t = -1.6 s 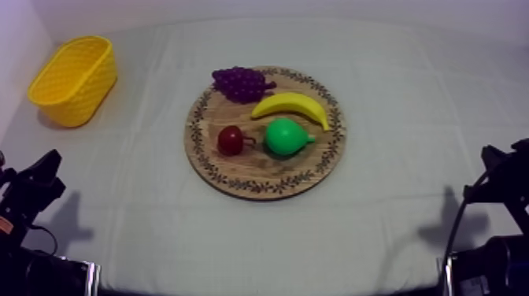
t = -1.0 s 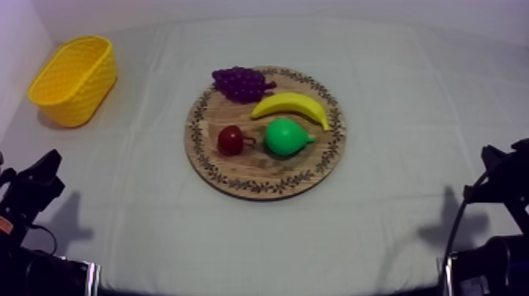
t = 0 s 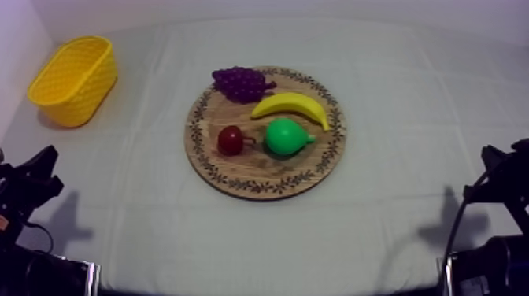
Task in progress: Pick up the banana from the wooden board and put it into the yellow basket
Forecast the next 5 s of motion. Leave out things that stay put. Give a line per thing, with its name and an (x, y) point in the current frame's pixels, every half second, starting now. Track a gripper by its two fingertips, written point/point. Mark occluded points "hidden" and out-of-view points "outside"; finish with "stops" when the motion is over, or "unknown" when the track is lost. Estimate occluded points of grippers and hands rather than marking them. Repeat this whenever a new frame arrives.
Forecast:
yellow banana: (292, 106) (292, 106) (292, 106) (292, 106) (292, 106) (292, 106) (292, 106) (292, 106) (292, 106) (291, 104) (288, 92)
robot's left gripper: (56, 152)/(56, 152) (40, 105)/(40, 105) (58, 15)/(58, 15) outside outside (261, 41)/(261, 41) (262, 46)/(274, 79) (272, 46)/(283, 95) (280, 63)/(285, 109) (287, 77)/(288, 117) (282, 94)/(283, 117)

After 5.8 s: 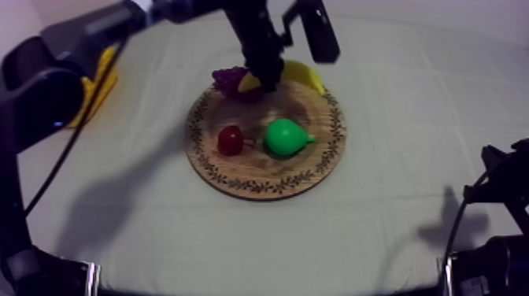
yellow banana: (283, 74) hidden hidden (42, 5) hidden hidden hidden hidden hidden hidden hidden
robot's left gripper: (269, 70)/(273, 85) outside outside (48, 20)/(60, 23) (61, 55)/(73, 59) (57, 63)/(79, 72) (22, 23)/(40, 24) outside outside (22, 146)/(23, 146) (52, 161)/(52, 161)

